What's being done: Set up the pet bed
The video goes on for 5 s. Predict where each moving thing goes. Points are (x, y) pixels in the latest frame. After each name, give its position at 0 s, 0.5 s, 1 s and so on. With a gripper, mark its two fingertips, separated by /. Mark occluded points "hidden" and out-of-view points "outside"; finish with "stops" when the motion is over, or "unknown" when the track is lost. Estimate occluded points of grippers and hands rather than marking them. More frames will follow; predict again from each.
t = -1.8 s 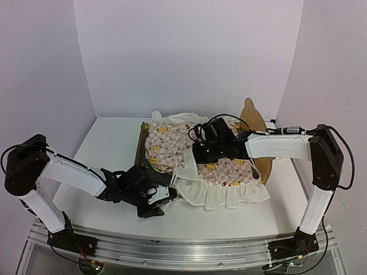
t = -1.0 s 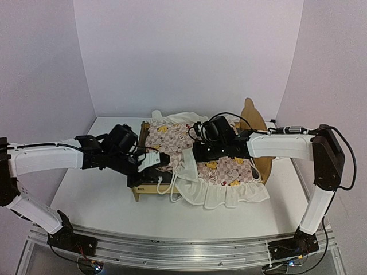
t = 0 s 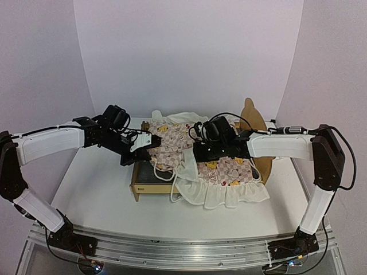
wooden pet bed frame: (203, 156) (203, 156) (202, 158) (202, 158) (202, 158) (205, 154) (205, 154) (206, 153) (212, 146) (215, 143) (214, 141)
duck-print mattress with white ruffles and ties: (203, 159) (203, 159) (204, 160) (204, 160) (204, 160) (204, 154) (204, 154) (206, 152) (218, 144) (222, 140) (222, 139)
robot's left gripper: (150, 159)/(150, 159) (152, 181)/(152, 181) (156, 181)/(151, 189) (153, 177)/(142, 189) (161, 190)/(154, 202) (164, 181)/(160, 193) (162, 176)/(159, 188) (159, 185)/(159, 186) (171, 175)/(171, 176) (176, 171)/(176, 172) (178, 169)/(178, 170)
robot's right gripper: (191, 155)/(191, 155) (191, 156)/(191, 156) (191, 156)/(191, 156) (189, 159)/(191, 159) (200, 165)/(212, 163) (192, 205)/(200, 199) (172, 203)/(179, 201) (170, 203)/(178, 202) (179, 191)/(188, 191) (181, 175)/(188, 176) (184, 170)/(184, 170)

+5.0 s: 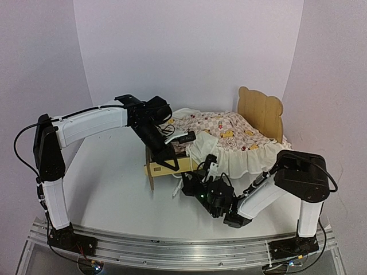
wooden pet bed frame: (214, 141) (213, 140) (212, 144) (210, 149) (208, 151) (208, 151) (207, 153) stops
duck-print mattress with white ruffles and ties: (222, 139) (221, 139) (213, 144) (206, 149) (205, 151) (204, 151) (199, 154) (195, 156) (193, 157) (195, 157) (200, 156)
robot's left gripper: (178, 169)/(178, 170) (175, 165)/(175, 166) (171, 173)/(171, 174) (166, 180)/(166, 182) (161, 174)/(155, 182) (179, 155)/(175, 167) (168, 166)/(168, 166) (143, 177)/(143, 177) (148, 169)/(143, 179) (152, 160)/(146, 174) (165, 173)/(158, 188)
robot's right gripper: (184, 170)/(184, 170) (182, 184)/(182, 184) (182, 186)/(182, 186) (178, 196)/(178, 196) (177, 204)/(178, 204) (177, 205)/(177, 205) (176, 209)/(178, 208) (176, 204)/(185, 199) (231, 164)/(246, 165) (243, 169)/(243, 169) (254, 153)/(259, 152)

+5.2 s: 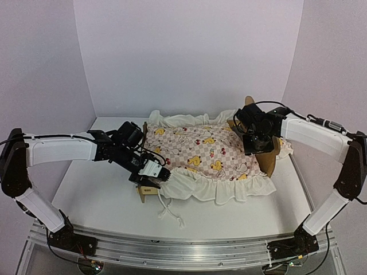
robot's left gripper: (165, 175)/(159, 188) (155, 180)/(155, 180) (149, 174)/(145, 181) (150, 168)/(141, 183) (139, 170)/(138, 186) (136, 162)/(138, 176) (146, 198)/(141, 211) (152, 210)/(144, 226) (156, 216)/(149, 228) (158, 226)/(151, 235) (166, 220)/(159, 230)
robot's right gripper: (248, 150)/(260, 149) (240, 177)/(250, 174) (253, 171)/(262, 170) (219, 161)/(234, 154) (158, 218)/(170, 207) (156, 213)/(161, 210) (159, 224)/(159, 224) (162, 223)/(162, 223) (175, 224)/(184, 221) (172, 228)/(175, 225) (182, 215)/(182, 215)

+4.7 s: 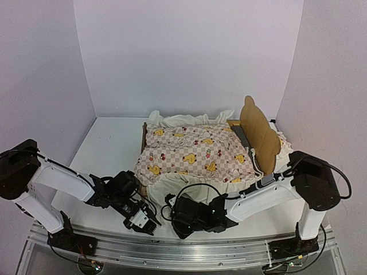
wooden pet bed frame: (209, 155) (209, 155) (209, 155) (209, 155) (209, 155) (208, 152) (202, 144) stops
duck-print mattress with white ruffles and ties: (197, 158) (197, 157) (197, 157) (197, 157) (197, 157) (197, 153) (194, 142) stops
robot's left gripper: (160, 224)/(153, 234) (168, 220)/(161, 229) (165, 222)/(165, 222) (156, 196)/(156, 196) (145, 198)/(145, 198) (149, 195)/(149, 195) (142, 175)/(142, 175) (135, 179)/(135, 179) (135, 182)/(135, 182) (135, 179)/(135, 179) (134, 179)/(134, 179)
robot's right gripper: (176, 224)/(176, 224) (182, 213)/(182, 213) (183, 216)/(183, 216) (173, 229)/(179, 226) (160, 205)/(168, 204) (159, 190)/(165, 190) (164, 166)/(168, 166) (148, 190)/(158, 189) (157, 192)/(166, 188) (155, 190)/(162, 185) (153, 185)/(162, 180)

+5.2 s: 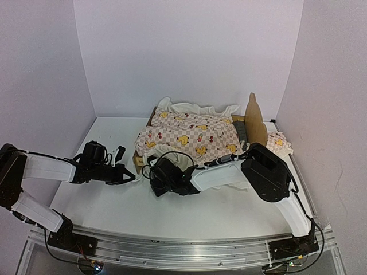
wooden pet bed frame: (202, 144) (202, 144) (202, 144) (202, 144) (201, 144) (200, 143) (200, 143) (200, 143) (200, 143) (194, 145) (185, 147)
duck-print mattress with white ruffles and ties: (192, 143) (192, 143) (192, 143) (193, 143) (192, 142) (191, 142) (191, 142) (191, 142) (191, 142) (186, 144) (178, 147)
robot's left gripper: (134, 177)/(134, 177) (130, 182)/(130, 182) (129, 184)/(129, 184) (130, 180)/(130, 180) (129, 183)/(129, 183) (131, 182)/(131, 182) (130, 182)/(130, 182) (131, 180)/(131, 180) (132, 178)/(132, 178) (140, 180)/(140, 180) (156, 183)/(156, 183)
robot's right gripper: (156, 183)/(156, 183) (134, 184)/(137, 183) (148, 177)/(153, 177) (150, 174)/(153, 175) (141, 169)/(145, 171) (139, 167)/(144, 171) (141, 168)/(146, 171) (166, 169)/(181, 167) (250, 131)/(270, 130) (269, 146)/(276, 145) (279, 140)/(289, 139)

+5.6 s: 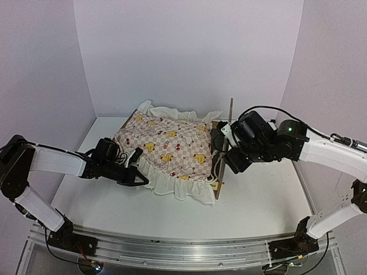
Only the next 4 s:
wooden pet bed frame: (174, 151) (188, 149) (202, 147) (213, 145) stops
duck-print mattress with white ruffles and ties: (167, 151) (181, 149) (195, 148) (206, 146) stops
robot's left gripper: (147, 182)/(147, 182) (144, 182)/(144, 182) (147, 181)/(147, 181) (158, 176)/(158, 176) (147, 191)/(147, 191) (141, 191)/(141, 191) (142, 190)/(142, 190) (143, 190)/(143, 190) (145, 178)/(145, 178)
robot's right gripper: (226, 160)/(240, 147) (221, 141)/(238, 135) (248, 134)/(253, 134) (271, 136)/(284, 136) (275, 129)/(287, 128) (195, 199)/(200, 191) (159, 196)/(164, 190) (158, 188)/(158, 188) (149, 185)/(149, 185)

